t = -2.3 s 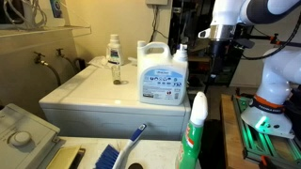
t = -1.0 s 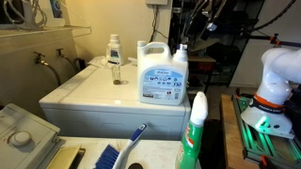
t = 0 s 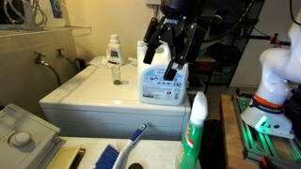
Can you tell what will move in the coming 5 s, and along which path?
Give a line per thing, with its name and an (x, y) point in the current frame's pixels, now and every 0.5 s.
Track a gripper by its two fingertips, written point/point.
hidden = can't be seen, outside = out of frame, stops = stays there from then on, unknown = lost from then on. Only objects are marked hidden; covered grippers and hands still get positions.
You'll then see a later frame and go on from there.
blue and white scrub brush: (118, 154) (118, 154) (118, 154) (118, 154) (118, 154) (118, 154) (118, 154) (117, 154) (112, 154) (103, 156) (99, 158)
gripper: (146, 63)/(166, 78) (127, 100)/(144, 113) (119, 112)/(137, 125) (118, 112)/(136, 125) (122, 124)/(139, 135) (123, 139)/(139, 149) (120, 137)/(136, 148) (123, 135)/(134, 143) (126, 136)/(130, 139) (116, 137)/(121, 141) (104, 132)/(110, 135)

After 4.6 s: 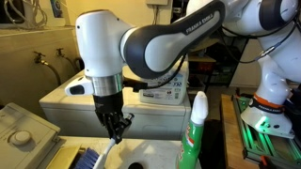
blue and white scrub brush: (102, 156) (99, 159) (109, 165) (108, 166) (109, 165) (109, 165) (108, 165) (105, 166) (99, 165) (71, 146) (38, 101)
gripper: (113, 136)/(118, 140) (104, 132)/(110, 135) (114, 148)/(122, 151) (105, 158)/(126, 167) (99, 167)/outside (95, 154)/outside (99, 158)/outside (102, 165)/outside (104, 167)/outside (88, 152)/(93, 154) (69, 108)/(74, 109)

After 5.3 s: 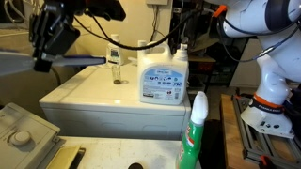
blue and white scrub brush: (21, 63) (28, 29) (64, 2) (113, 0) (116, 15) (126, 22) (148, 39) hidden hidden hidden hidden
gripper: (39, 70)/(42, 73) (42, 21)/(44, 24) (59, 1)/(59, 3) outside (123, 21)/(122, 22) (131, 26)/(130, 26) (153, 40)/(152, 41) (166, 55)/(164, 56) (166, 57)/(164, 59) (158, 58)/(157, 60) (155, 62)/(153, 63)

